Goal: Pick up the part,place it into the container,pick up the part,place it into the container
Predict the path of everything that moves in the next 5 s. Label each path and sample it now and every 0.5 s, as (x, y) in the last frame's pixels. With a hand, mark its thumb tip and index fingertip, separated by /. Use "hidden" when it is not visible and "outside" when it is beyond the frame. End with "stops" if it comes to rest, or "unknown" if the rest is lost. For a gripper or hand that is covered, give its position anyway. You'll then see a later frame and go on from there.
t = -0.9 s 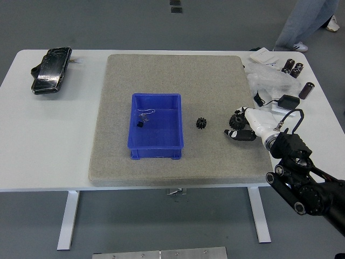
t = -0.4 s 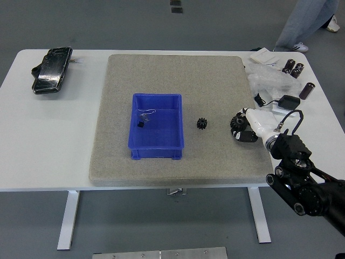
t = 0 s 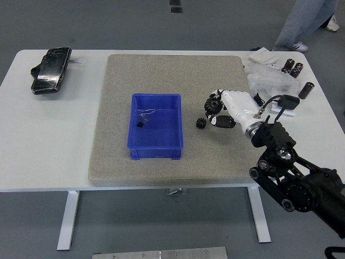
large black gear: (213, 106) (160, 125) (146, 141) stops
small black gear: (201, 124) hidden (201, 124) (201, 124) (201, 124) (201, 124) (204, 124) (197, 116) (161, 118) (163, 129) (171, 129)
white and black robot hand: (208, 114)/(210, 97) (157, 135)/(156, 114) (147, 137)/(148, 112) (184, 103)/(195, 79) (193, 126)/(200, 105) (193, 132)/(197, 116) (201, 130)/(200, 119) (196, 122)/(194, 111) (160, 125)/(156, 113) (148, 136)/(148, 111) (162, 107)/(168, 80)

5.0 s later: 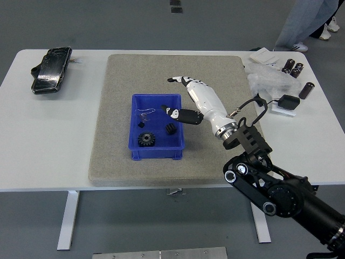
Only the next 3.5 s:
white and black robot hand: (162, 107)/(168, 80) (214, 98)/(224, 79) (249, 93)/(260, 78) (254, 94)/(266, 80) (258, 93)/(269, 81) (264, 90)/(274, 78) (270, 88)/(280, 76) (271, 86)/(281, 74)

